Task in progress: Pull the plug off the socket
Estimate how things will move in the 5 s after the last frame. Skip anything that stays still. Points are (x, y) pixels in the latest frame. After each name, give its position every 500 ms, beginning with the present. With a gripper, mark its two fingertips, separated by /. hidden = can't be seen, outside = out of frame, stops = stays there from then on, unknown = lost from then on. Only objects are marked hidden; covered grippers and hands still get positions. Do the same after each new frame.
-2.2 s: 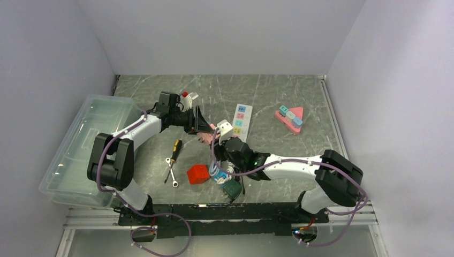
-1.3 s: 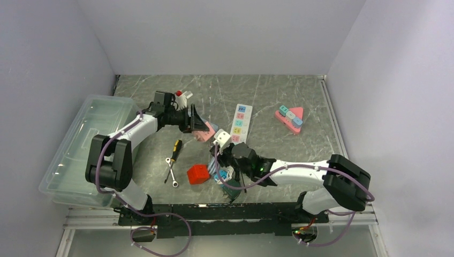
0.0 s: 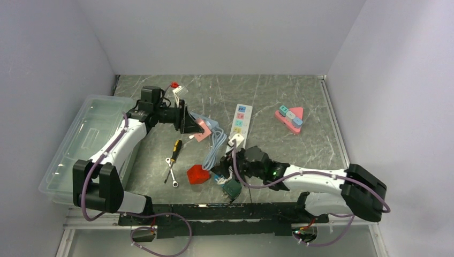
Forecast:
pink cube plug adapter: (201, 131) (211, 136) (214, 142) (215, 143) (216, 142) (219, 143) (221, 143) (220, 144) (217, 147) (221, 145) (218, 148)
light blue power strip: (206, 124) (221, 132) (223, 135) stops
coiled light blue cable: (214, 150) (221, 162) (223, 169) (224, 170) (227, 169) (231, 169) (232, 167) (230, 170) (229, 174) (229, 173) (227, 175)
robot's left gripper: (201, 126)/(204, 130) (211, 130)/(213, 135) (215, 137)/(216, 141) (216, 139)/(218, 143) (216, 137)/(218, 142) (219, 139)/(220, 144) (221, 138)/(223, 143) (220, 140)/(222, 144) (216, 143)/(217, 146) (220, 140)/(221, 145) (218, 144)/(219, 149)
robot's right gripper: (215, 165)/(226, 154) (219, 146)/(230, 133) (221, 148)/(230, 137) (223, 146)/(225, 142) (225, 143)/(226, 142) (228, 144)/(229, 143) (231, 142)/(232, 141) (230, 145)/(231, 144) (226, 150)/(228, 148) (232, 145)/(233, 144) (227, 154)/(229, 152)

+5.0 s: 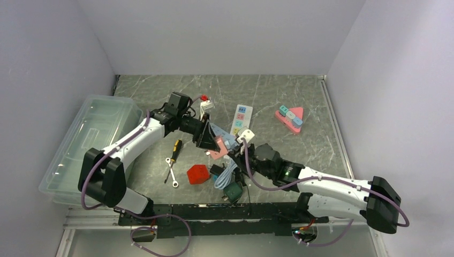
pink cube plug adapter: (218, 148) (221, 146) (224, 144) (225, 142) (220, 141) (217, 140) (217, 140) (221, 138) (221, 139) (219, 141) (214, 145)
light blue power strip: (224, 135) (225, 135) (226, 134) (227, 135) (229, 137) (231, 140) (235, 142) (231, 138) (230, 139) (228, 139) (223, 136)
robot's left gripper: (218, 143)/(219, 148) (222, 147)/(223, 154) (222, 142)/(226, 149) (210, 135)/(221, 134) (212, 133)/(224, 128) (212, 136)/(225, 129) (216, 135)/(224, 130) (218, 134)/(225, 130) (216, 135)/(225, 133) (214, 136)/(224, 134) (211, 140)/(220, 138)
robot's right gripper: (228, 153)/(229, 151) (234, 154)/(235, 153) (236, 150)/(237, 149) (238, 146)/(239, 144) (233, 143)/(234, 141) (231, 141)/(232, 140) (232, 141)/(233, 140) (233, 142)/(234, 141) (231, 147)/(232, 146) (230, 148)/(231, 147) (224, 153)/(226, 152)

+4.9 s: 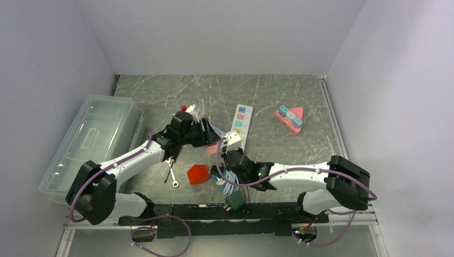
pink cube plug adapter: (214, 146) (216, 143) (215, 143) (215, 142) (214, 141) (213, 142) (211, 143) (206, 141) (196, 132) (189, 135) (190, 146)
light blue power strip: (223, 136) (226, 138) (225, 137) (225, 137) (224, 137) (222, 136) (221, 135) (218, 134) (218, 132) (214, 126) (211, 124)
coiled light blue cable: (230, 182) (231, 180) (230, 179) (230, 179) (229, 179) (228, 179) (227, 179) (227, 179) (228, 174) (224, 163) (220, 161)
robot's left gripper: (211, 140)/(220, 138) (212, 137)/(222, 137) (208, 138)/(218, 137) (205, 140)/(215, 138) (210, 134)/(220, 135) (204, 139)/(214, 137) (204, 138)/(214, 137) (197, 133)/(208, 132) (192, 130)/(202, 128) (182, 122)/(192, 120) (188, 145)/(199, 143)
robot's right gripper: (224, 153)/(226, 152) (227, 151)/(228, 151) (222, 153)/(224, 152) (219, 155)/(221, 154) (225, 151)/(226, 150) (218, 155)/(219, 154) (219, 153)/(221, 153) (225, 150)/(227, 149) (227, 150)/(228, 149) (227, 123)/(229, 122) (216, 137)/(218, 137)

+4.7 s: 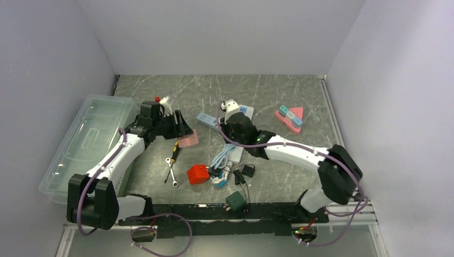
pink cube plug adapter: (187, 138) (192, 150) (196, 146) stops
pink triangular socket with blue plugs: (291, 119) (291, 119) (291, 119) (291, 119) (291, 121) (292, 121) (281, 128) (266, 140) (254, 140) (240, 137) (233, 140)
robot's left gripper: (183, 134)/(193, 132) (188, 147)/(199, 145) (185, 143)/(201, 140) (155, 91)/(176, 89) (153, 111)/(174, 111) (153, 111)/(174, 111) (153, 111)/(174, 111) (164, 110)/(183, 111) (204, 122)/(216, 127) (221, 130)/(227, 131) (223, 134)/(227, 134)
robot's right gripper: (222, 131)/(223, 130) (216, 140)/(219, 139) (221, 139)/(231, 135) (261, 113)/(277, 112) (282, 117)/(297, 113) (284, 121)/(294, 117) (279, 125)/(285, 123) (261, 140)/(266, 138) (256, 140)/(262, 138) (240, 134)/(246, 132) (231, 139)/(237, 137)

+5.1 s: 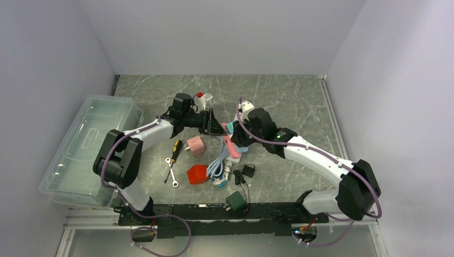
robot's left gripper: (224, 134)/(227, 134) (224, 135)/(227, 134) (226, 137)/(228, 136) (225, 139)/(227, 139) (221, 137)/(224, 138) (220, 138)/(223, 140) stops
robot's right gripper: (231, 139)/(237, 137) (231, 140)/(237, 137) (230, 139)/(235, 137) (227, 136)/(239, 129) (229, 131)/(241, 123) (227, 136)/(237, 128) (227, 138)/(235, 131) (227, 140)/(231, 136) stops

